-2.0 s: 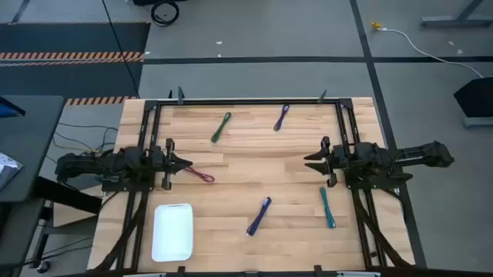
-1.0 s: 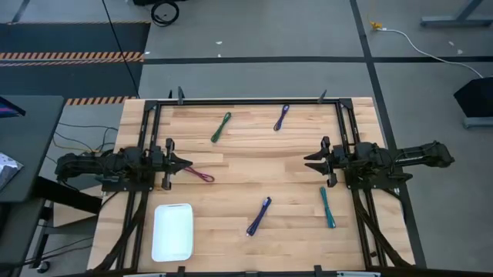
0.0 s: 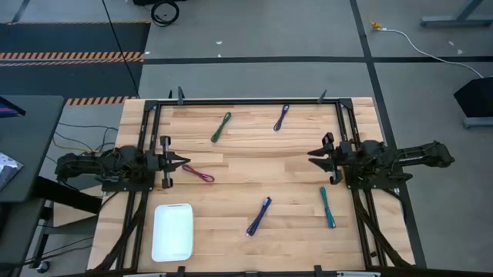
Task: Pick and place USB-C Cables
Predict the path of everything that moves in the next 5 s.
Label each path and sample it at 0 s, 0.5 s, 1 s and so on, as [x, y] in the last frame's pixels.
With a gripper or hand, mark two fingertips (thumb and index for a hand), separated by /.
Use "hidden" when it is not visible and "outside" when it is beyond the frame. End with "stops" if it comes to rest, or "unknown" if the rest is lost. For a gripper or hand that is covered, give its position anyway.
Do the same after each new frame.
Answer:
teal coiled cable: [327, 207] [327, 207] [327, 207] [327, 207] [327, 207] [327, 207] [327, 207] [286, 192] [245, 177] [220, 172] [212, 168]
robot's left gripper: [190, 160]/[190, 161] [189, 159]/[189, 160] [184, 138]/[185, 140] [177, 118]/[183, 128] [194, 133]/[196, 143] [196, 147]/[197, 156] [197, 152]/[198, 161] [198, 149]/[198, 159] [197, 160]/[195, 171] [201, 169]/[198, 181] [212, 157]/[211, 170]
robot's right gripper: [308, 158]/[307, 153] [316, 150]/[314, 145] [323, 139]/[322, 133] [302, 146]/[306, 139] [320, 190]/[326, 184] [321, 202]/[331, 195] [320, 201]/[328, 196] [306, 195]/[307, 193] [238, 166]/[238, 165] [214, 173]/[214, 171] [209, 165]/[209, 163]

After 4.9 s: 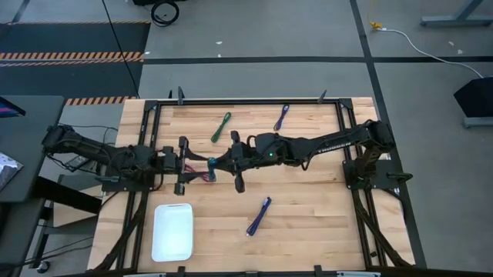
teal coiled cable: [212, 169] [211, 165] [210, 163] [200, 159] [188, 180] [184, 207] [180, 219] [177, 229] [176, 229] [177, 231] [179, 233]
robot's left gripper: [210, 159]/[209, 172] [216, 158]/[216, 170] [216, 160]/[216, 161] [202, 160]/[203, 162] [184, 191]/[185, 192] [183, 216]/[184, 217] [178, 227]/[179, 227] [175, 237]/[177, 237] [172, 231]/[174, 232] [168, 231]/[174, 234] [185, 206]/[189, 212]
robot's right gripper: [209, 166]/[209, 164] [209, 162]/[209, 161] [209, 167]/[209, 157] [228, 180]/[227, 168] [253, 175]/[253, 164] [256, 172]/[256, 161] [257, 173]/[258, 163] [260, 179]/[260, 168] [261, 182]/[261, 171] [261, 184]/[261, 173] [263, 186]/[263, 175]

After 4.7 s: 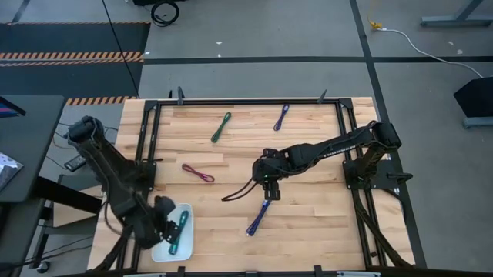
dark blue coiled cable: [259, 216] [259, 216] [259, 216] [259, 216] [254, 212] [245, 204] [235, 197] [230, 192] [229, 189] [227, 186] [224, 189]
robot's left gripper: [172, 227]/[177, 231] [191, 190]/[193, 197] [202, 167]/[203, 175] [205, 171]/[207, 179] [205, 182]/[206, 190] [204, 184]/[206, 192] [212, 191]/[212, 199] [211, 188]/[210, 202] stops
robot's right gripper: [261, 184]/[261, 173] [270, 197]/[267, 186] [265, 213]/[258, 204] [268, 215]/[262, 206] [264, 207]/[263, 206] [246, 204]/[246, 203] [242, 195]/[242, 194] [241, 191]/[241, 190] [240, 184]/[240, 183] [234, 188]/[233, 187] [231, 189]/[230, 187]

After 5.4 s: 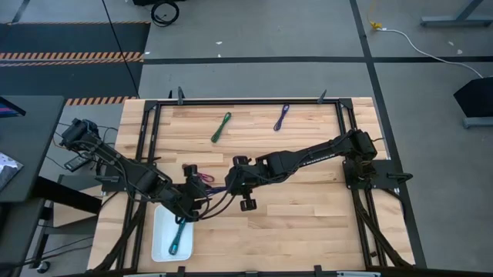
dark blue coiled cable: [224, 189] [223, 190] [220, 193] [200, 205] [176, 223] [172, 228] [167, 232] [170, 231] [172, 230] stops
robot's left gripper: [212, 188]/[212, 199] [214, 190]/[214, 198] [212, 194]/[212, 195] [189, 208]/[189, 209] [164, 223]/[164, 225] [152, 232]/[152, 234] [153, 232]/[153, 234] [160, 224]/[159, 229] [161, 207]/[159, 220] [170, 202]/[168, 213] [196, 209]/[196, 219]
robot's right gripper: [231, 189]/[231, 188] [232, 189]/[232, 188] [233, 194]/[233, 190] [244, 203]/[242, 192] stops

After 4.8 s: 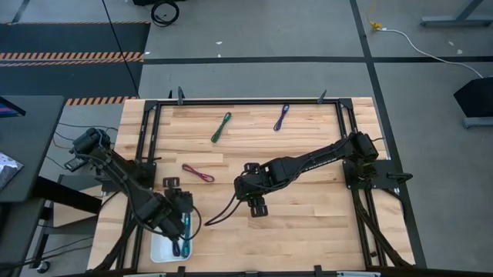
robot's left gripper: [183, 197]/[183, 207] [212, 210]/[212, 221] [215, 203]/[217, 215] [197, 199]/[200, 208] [190, 186]/[194, 193] [183, 161]/[188, 168] [187, 140]/[191, 146] [219, 164]/[219, 172] [235, 176]/[235, 183] [233, 184]/[232, 192] [231, 179]/[231, 186]
robot's right gripper: [247, 201]/[246, 190] [246, 195]/[246, 184] [246, 172]/[246, 162] [235, 157]/[233, 147] [242, 147]/[240, 138] [262, 126]/[262, 117] [281, 114]/[286, 109] [281, 119]/[281, 112] [286, 118]/[285, 111] [284, 116]/[282, 110] [285, 121]/[282, 114]

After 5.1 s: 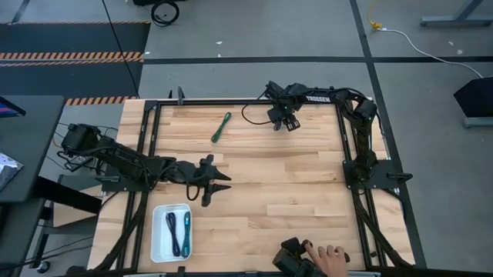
purple coiled cable: [281, 118] [281, 118] [282, 118] [289, 118] [284, 129] [258, 141] [236, 149] [230, 161] [228, 171] [227, 178] [227, 179]
human hand: [310, 265]/[306, 245] [309, 266]/[303, 245] [310, 269]/[305, 251] [313, 275]/[310, 263] outside outside outside outside outside outside outside
robot's left gripper: [231, 179]/[231, 186] [231, 181]/[231, 188] [231, 181]/[231, 188] [233, 177]/[232, 184] [233, 178]/[232, 185] [230, 182]/[229, 189] [217, 182]/[214, 191] [215, 181]/[213, 189] [213, 188]/[210, 197] [214, 186]/[212, 194] [214, 170]/[214, 183]
robot's right gripper: [285, 120]/[281, 112] [282, 122]/[278, 114] [284, 126]/[280, 118] [283, 127]/[282, 124] [280, 136]/[280, 135] [246, 143]/[246, 142] [231, 150]/[231, 150] [226, 165]/[226, 165] [223, 173]/[223, 172] [223, 182]/[223, 181] [224, 182]/[224, 182]

